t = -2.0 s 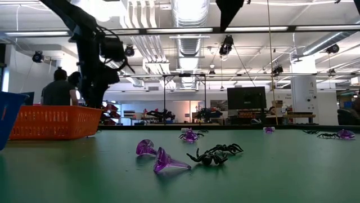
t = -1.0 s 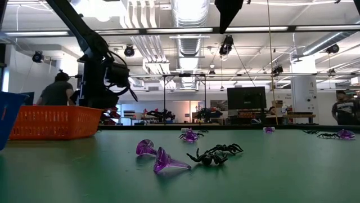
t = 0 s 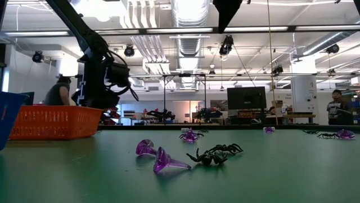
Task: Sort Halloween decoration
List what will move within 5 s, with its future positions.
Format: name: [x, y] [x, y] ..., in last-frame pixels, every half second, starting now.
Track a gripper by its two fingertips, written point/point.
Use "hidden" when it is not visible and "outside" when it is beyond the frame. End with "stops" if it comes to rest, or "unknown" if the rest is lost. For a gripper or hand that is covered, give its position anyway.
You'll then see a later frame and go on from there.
robot's left gripper: [87, 132]/[87, 132] [84, 116]/[84, 116] [67, 86]/[67, 86] [48, 78]/[48, 78] [43, 102]/[42, 101] [58, 92]/[54, 88] [83, 66]/[80, 61] [81, 65]/[77, 59] [73, 66]/[68, 61] stops
robot's right gripper: [220, 34]/[220, 33] [220, 34]/[220, 33] [221, 36]/[221, 36] [221, 36]/[222, 36] [220, 33]/[222, 34] [224, 17]/[226, 18] [228, 14]/[230, 17] [197, 52]/[200, 54] [169, 54]/[172, 55] [189, 63]/[196, 62] [201, 76]/[208, 75]

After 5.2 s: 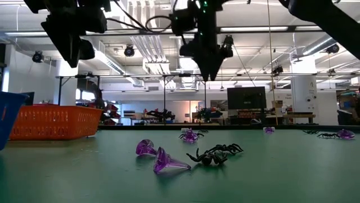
small white toy: [269, 129] [269, 129] [269, 129] [269, 129] [269, 129] [269, 129] [267, 110] [277, 85] [317, 68] hidden hidden
robot's left gripper: [73, 66]/[68, 61] [73, 67]/[69, 61] [73, 67]/[69, 62] [73, 67]/[69, 61] [73, 67]/[69, 61] [73, 67]/[69, 61] [73, 67]/[69, 61] [76, 68]/[72, 64] [78, 71]/[74, 67] stops
robot's right gripper: [207, 81]/[213, 81] [232, 105]/[237, 104] [252, 119]/[257, 117] [264, 124]/[270, 123] [266, 131]/[272, 131] [269, 131]/[270, 131] [266, 108]/[266, 108] [277, 82]/[277, 82] [313, 66]/[314, 66] outside outside

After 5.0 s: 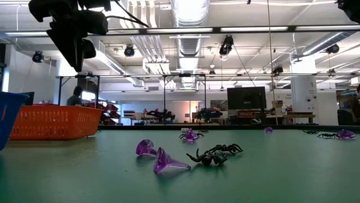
robot's left gripper: [78, 71]/[75, 67] [78, 71]/[75, 67] [78, 71]/[75, 67] [79, 71]/[75, 67] [79, 71]/[75, 67] [79, 70]/[75, 67] [79, 70]/[75, 67] [79, 70]/[75, 67] [79, 70]/[76, 67] [79, 73]/[76, 69] [88, 73]/[86, 69]
robot's right gripper: outside outside outside outside outside outside outside outside outside [342, 20]/[353, 32] [291, 42]/[299, 51]

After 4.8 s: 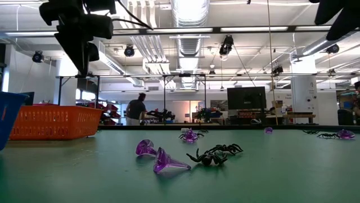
robot's left gripper: [84, 74]/[82, 70] [89, 73]/[87, 68] [100, 72]/[99, 68] [116, 63]/[117, 59] [128, 46]/[128, 41] [142, 42]/[142, 38] [126, 53]/[127, 49] [125, 55]/[125, 52] [118, 70]/[118, 66] [120, 67]/[121, 62] [120, 67]/[121, 63]
robot's right gripper: [320, 28]/[329, 39] [272, 49]/[279, 57] [268, 45]/[273, 54] [263, 47]/[268, 55] [260, 49]/[264, 56] [258, 50]/[263, 57] [252, 50]/[257, 56] [249, 53]/[254, 59] [244, 55]/[250, 61] [235, 63]/[242, 67] [231, 66]/[237, 70]

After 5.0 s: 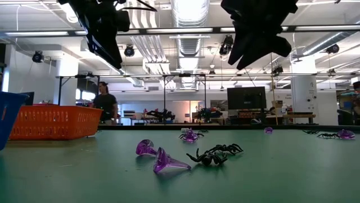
purple plastic ring: [190, 136] [190, 136] [190, 136] [190, 136] [190, 136] [190, 136] [189, 137] [186, 137] [178, 131] [144, 118] [102, 103]
robot's left gripper: [120, 67]/[121, 63] [114, 70]/[115, 66] [138, 70]/[137, 64] [160, 88]/[159, 82] [169, 111]/[168, 105] [177, 121]/[176, 115] [195, 132]/[196, 127] [189, 147]/[190, 145] [187, 138]/[187, 138] [152, 122]/[152, 122] [107, 106]/[107, 106]
robot's right gripper: [231, 66]/[237, 70] [217, 61]/[223, 67] [218, 62]/[224, 67] [222, 53]/[228, 59] [223, 54]/[229, 59] [225, 55]/[230, 61] [225, 55]/[231, 61] [229, 56]/[234, 62] stops

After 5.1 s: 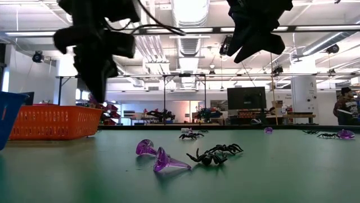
robot's left gripper: [102, 102]/[102, 102] [65, 114]/[65, 114] [77, 110]/[77, 110] [79, 110]/[78, 109] [82, 106]/[81, 106] [99, 74]/[98, 73] [93, 72]/[92, 73] [90, 61]/[90, 63] [90, 59]/[90, 60] stops
robot's right gripper: [229, 57]/[235, 63] [229, 57]/[235, 63] [229, 57]/[234, 62] [229, 57]/[235, 63] [229, 57]/[235, 63] [229, 57]/[233, 62] [218, 69]/[224, 73] [213, 78]/[220, 82] [189, 94]/[195, 98] [182, 109]/[189, 111] [182, 130]/[188, 131]

